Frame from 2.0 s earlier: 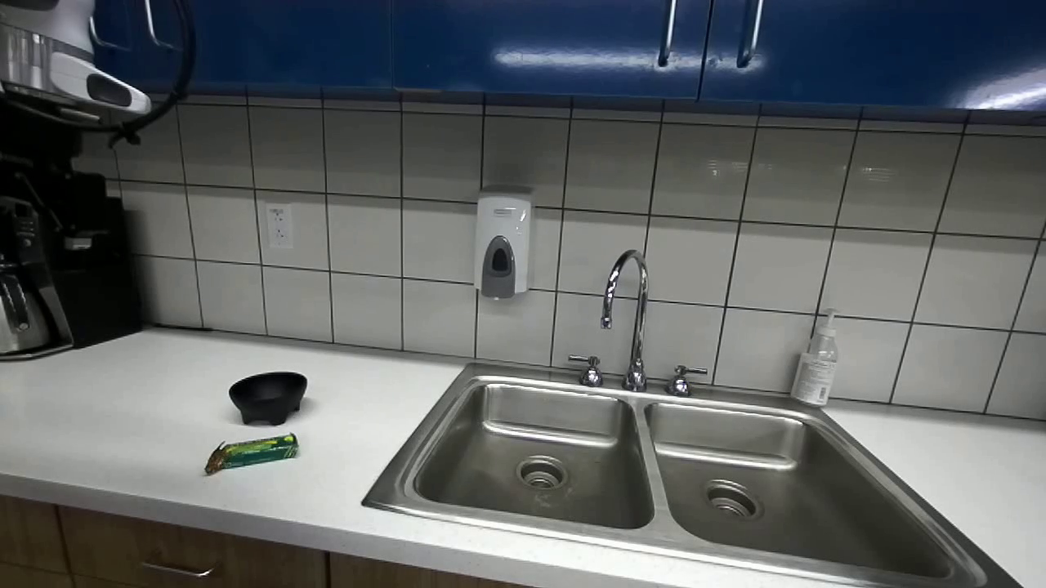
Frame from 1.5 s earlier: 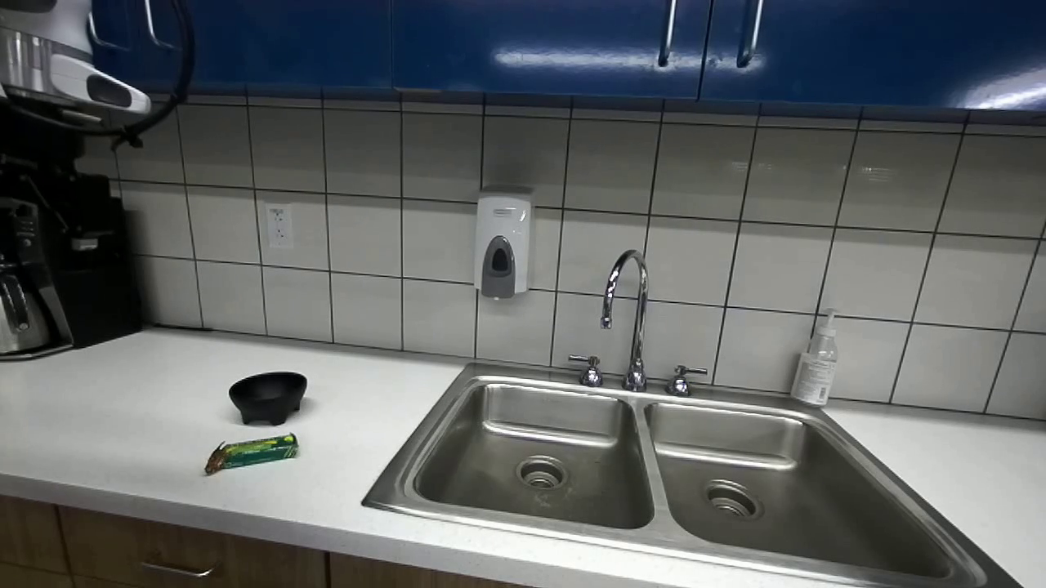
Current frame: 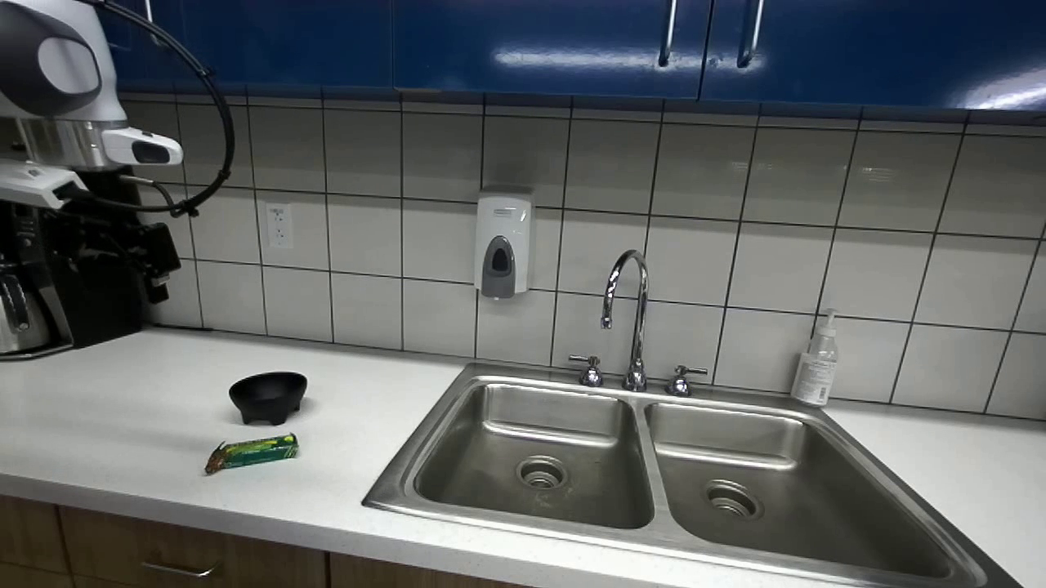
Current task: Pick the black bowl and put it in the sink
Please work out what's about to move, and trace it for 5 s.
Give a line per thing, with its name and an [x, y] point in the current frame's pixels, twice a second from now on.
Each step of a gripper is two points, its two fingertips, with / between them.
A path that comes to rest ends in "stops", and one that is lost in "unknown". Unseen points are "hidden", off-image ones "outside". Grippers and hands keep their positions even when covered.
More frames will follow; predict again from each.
gripper: [160, 299]/[98, 289] [179, 304]/[120, 296] [199, 313]/[144, 307] [213, 328]/[161, 321] [219, 339]/[169, 331] [226, 351]/[179, 342] [241, 359]/[196, 350] [252, 369]/[210, 360] [260, 379]/[218, 371] [264, 385]/[223, 378] [258, 388]/[232, 384]

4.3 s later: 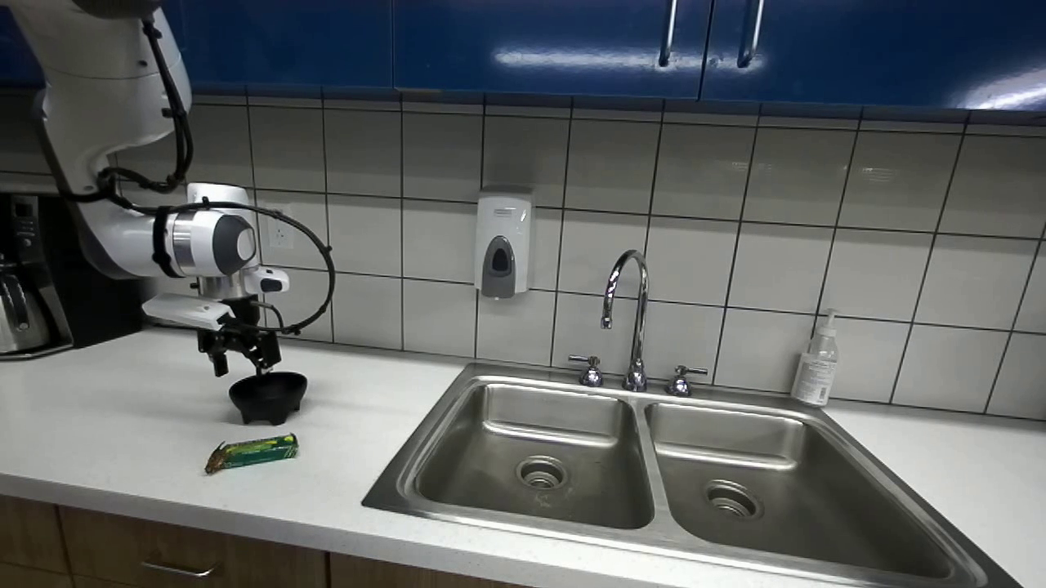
black bowl: [268, 397] [269, 397] [269, 397] [270, 397] [270, 387] [282, 363] [310, 353] [347, 351] [386, 354] [421, 361] [451, 371]
gripper: [263, 383]/[222, 375] [263, 387]/[226, 380] [252, 388]/[239, 385] [248, 384]/[245, 383] [247, 374]/[244, 373] [254, 345]/[251, 345] [289, 338]/[286, 337] [327, 337]/[324, 337] [368, 341]/[365, 340] [403, 343]/[401, 342] [429, 349]/[427, 348]

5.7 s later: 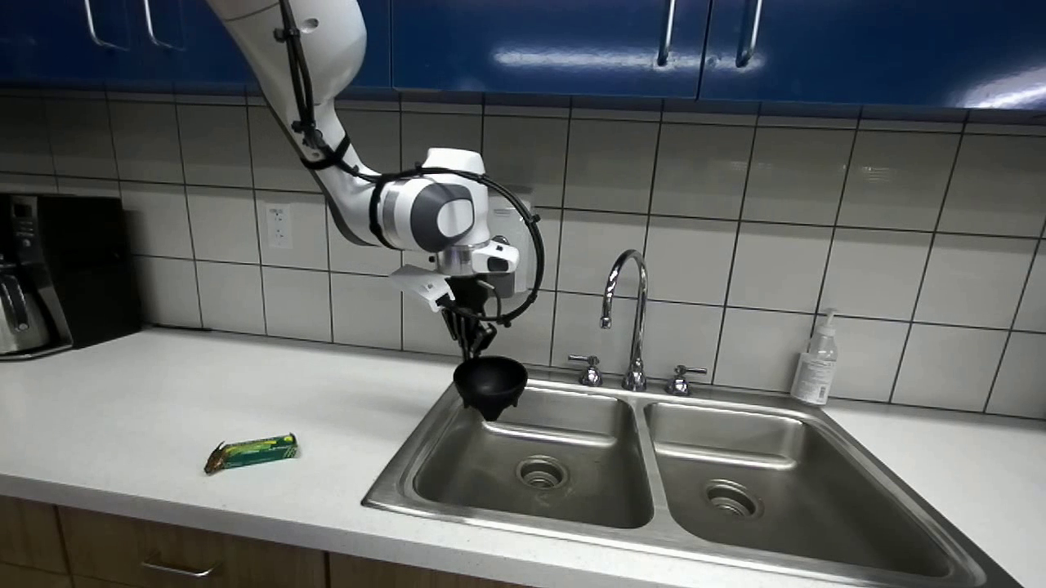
black bowl: [490, 385] [503, 404] [513, 422] [514, 442] [514, 463] [515, 481] [515, 494] stops
gripper: [472, 368]/[470, 367] [492, 387]/[489, 385] [496, 405]/[494, 403] [501, 426]/[499, 425] [501, 447]/[499, 445] [501, 462]/[498, 460] [501, 478]/[499, 476] [503, 484]/[501, 482] [507, 489]/[498, 480] [516, 483]/[494, 460] [527, 453]/[503, 429]

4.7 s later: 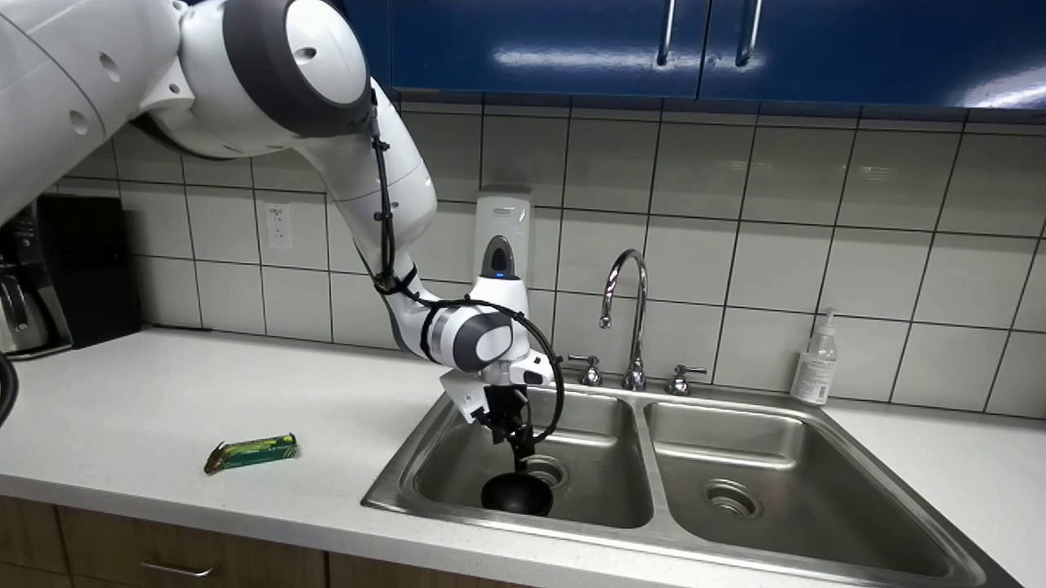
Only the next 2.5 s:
gripper: [521, 471]/[498, 446] [529, 438]/[505, 415] [507, 414]/[483, 391] [477, 395]/[450, 373] [450, 372]/[417, 352] [416, 349]/[376, 331]

